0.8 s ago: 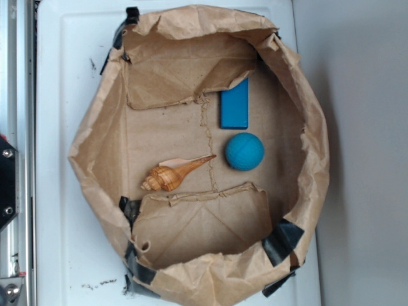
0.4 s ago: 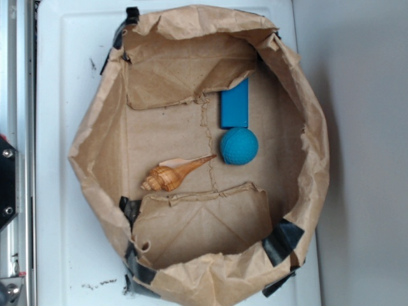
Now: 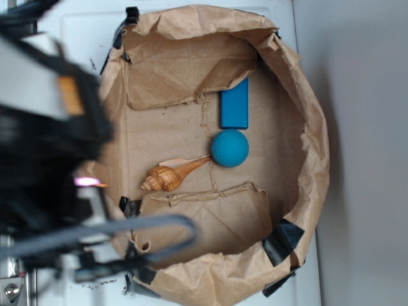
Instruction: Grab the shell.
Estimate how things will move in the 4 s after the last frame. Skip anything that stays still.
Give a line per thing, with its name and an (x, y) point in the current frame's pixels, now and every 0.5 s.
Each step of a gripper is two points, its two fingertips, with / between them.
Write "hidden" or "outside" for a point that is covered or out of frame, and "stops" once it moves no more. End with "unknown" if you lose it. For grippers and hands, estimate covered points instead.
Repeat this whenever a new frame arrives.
orange spiral seashell: (174, 174) (174, 174) (174, 174) (174, 174) (174, 174) (175, 172) (178, 169) (180, 166) (181, 164)
blue dimpled ball: (229, 149) (229, 146) (229, 146) (229, 146) (229, 146) (227, 146) (224, 145) (221, 144) (219, 144)
black robot gripper: (73, 137)/(73, 207) (158, 137)/(156, 207) (173, 141)/(171, 204) (171, 146)/(171, 201) (168, 151)/(170, 198) (166, 152)/(169, 195) (164, 150)/(168, 192) (162, 149)/(166, 189) (161, 148)/(166, 187)

